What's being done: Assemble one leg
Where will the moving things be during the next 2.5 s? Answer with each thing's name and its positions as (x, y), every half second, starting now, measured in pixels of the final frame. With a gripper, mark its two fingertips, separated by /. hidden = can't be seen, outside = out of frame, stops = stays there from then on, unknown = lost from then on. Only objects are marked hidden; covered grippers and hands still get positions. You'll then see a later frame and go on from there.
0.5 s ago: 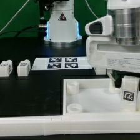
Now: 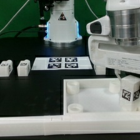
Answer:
gripper: (129, 88)/outside (134, 88)/outside (139, 89)/(139, 96) (139, 85)/outside outside (139, 72)/outside

